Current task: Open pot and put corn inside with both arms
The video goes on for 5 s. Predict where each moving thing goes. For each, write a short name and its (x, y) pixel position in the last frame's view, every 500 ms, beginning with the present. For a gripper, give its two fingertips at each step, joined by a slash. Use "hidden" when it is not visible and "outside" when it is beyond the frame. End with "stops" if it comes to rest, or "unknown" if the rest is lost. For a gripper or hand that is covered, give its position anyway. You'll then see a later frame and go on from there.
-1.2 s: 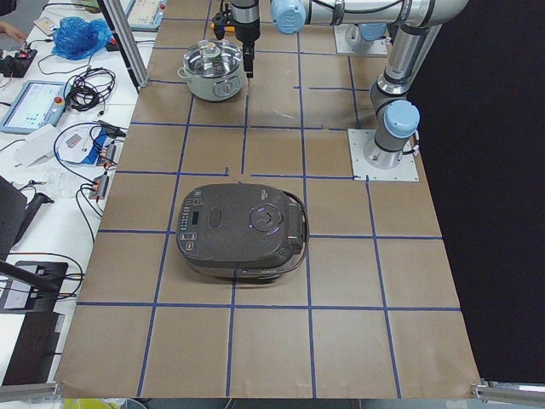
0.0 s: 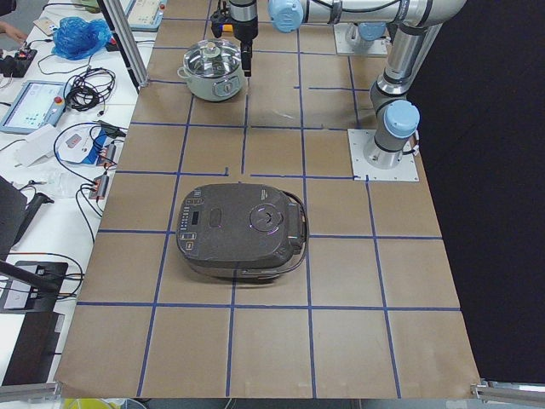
glass pot lid: (213, 58) (213, 58) (213, 58) (213, 58) (213, 58) (213, 58) (207, 73) (202, 88) (198, 108) (201, 136) (203, 145)
left gripper: (248, 77)/(248, 71) (226, 60)/(226, 55) (208, 47)/(208, 42) (208, 48)/(208, 44) (209, 50)/(209, 46) (209, 52)/(209, 48) (204, 67)/(204, 63) (198, 83)/(198, 78) (194, 103)/(195, 99) (198, 133)/(199, 129) (198, 142)/(199, 136)
right gripper: outside outside outside outside outside outside outside outside outside (210, 69)/(210, 64) (212, 46)/(212, 41)

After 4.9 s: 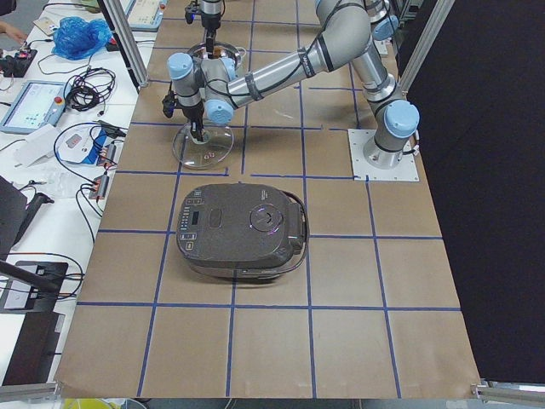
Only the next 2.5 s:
left gripper: (198, 141)/(199, 136) (199, 141)/(200, 133) (213, 111)/(213, 104) (227, 82)/(227, 76) (228, 80)/(228, 74) (230, 78)/(230, 72)
right gripper: (209, 54)/(209, 49) (218, 21)/(218, 17) outside outside outside outside

